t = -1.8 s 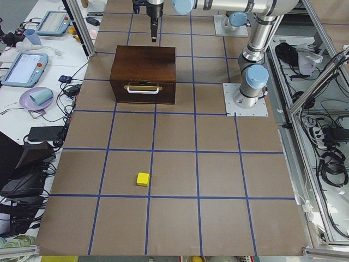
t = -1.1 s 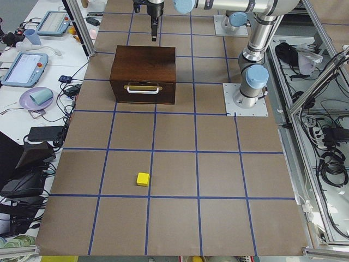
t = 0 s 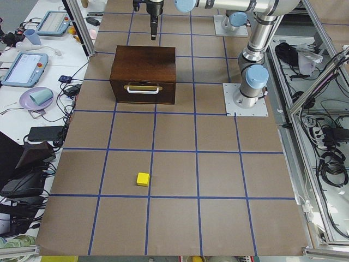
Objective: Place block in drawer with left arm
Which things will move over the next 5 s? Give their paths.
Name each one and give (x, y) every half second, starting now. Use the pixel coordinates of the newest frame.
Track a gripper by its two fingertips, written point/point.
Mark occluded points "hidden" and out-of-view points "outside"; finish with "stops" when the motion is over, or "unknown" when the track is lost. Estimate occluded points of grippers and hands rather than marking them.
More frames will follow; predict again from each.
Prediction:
robot's left gripper: (153, 40)/(153, 29) (151, 41)/(151, 30) (142, 50)/(142, 38) (137, 75)/(138, 62) (138, 95)/(138, 81) (138, 105)/(140, 90) (141, 107)/(141, 91) (144, 105)/(143, 89) (145, 106)/(145, 90) (145, 108)/(144, 93) (145, 110)/(144, 95)

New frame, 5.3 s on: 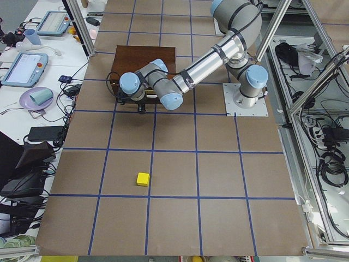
wooden drawer with white handle: (143, 86) (143, 87) (143, 89) (143, 91) (143, 92) (143, 93) stops
robot's left gripper: (144, 111)/(144, 97) (144, 113)/(144, 99) (144, 116)/(144, 102) (144, 118)/(144, 105) (144, 119)/(144, 106) (143, 121)/(145, 108) stops

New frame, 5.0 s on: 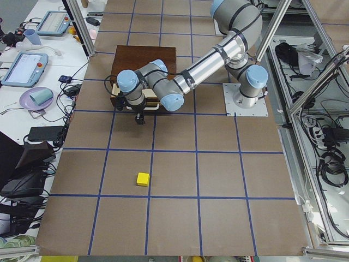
robot's left gripper: (143, 123)/(145, 110) (144, 126)/(145, 112) (144, 126)/(145, 113) (145, 126)/(146, 112) (145, 125)/(146, 112) (144, 127)/(145, 113) (143, 128)/(144, 114) (143, 128)/(144, 115) (143, 129)/(144, 114) (143, 133)/(143, 117) (139, 145)/(140, 129)

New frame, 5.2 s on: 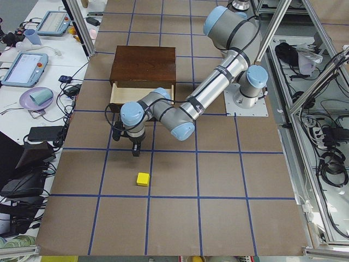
yellow block: (143, 179) (143, 179) (143, 179) (143, 179) (143, 180) (144, 171) (145, 160) (146, 144) (145, 117) (144, 101) (143, 94)
robot's left gripper: (138, 153)/(140, 136) (138, 171)/(142, 154) (136, 184)/(141, 167) (137, 187)/(144, 171) (138, 186)/(143, 173) (138, 184)/(142, 174) (140, 174)/(144, 164) (141, 148)/(145, 138) (140, 123)/(143, 113) (139, 103)/(141, 94) (139, 96)/(140, 87)

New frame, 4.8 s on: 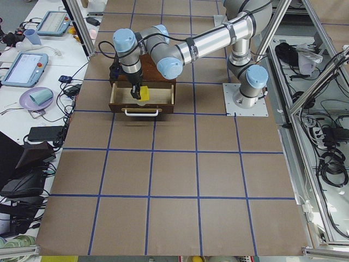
robot's left gripper: (139, 98)/(140, 89) (140, 98)/(141, 90) (141, 101)/(142, 92) (139, 98)/(141, 85) (144, 85)/(146, 71) (154, 70)/(155, 57) (161, 63)/(161, 50) (162, 53)/(160, 40) (162, 45)/(160, 34) stops

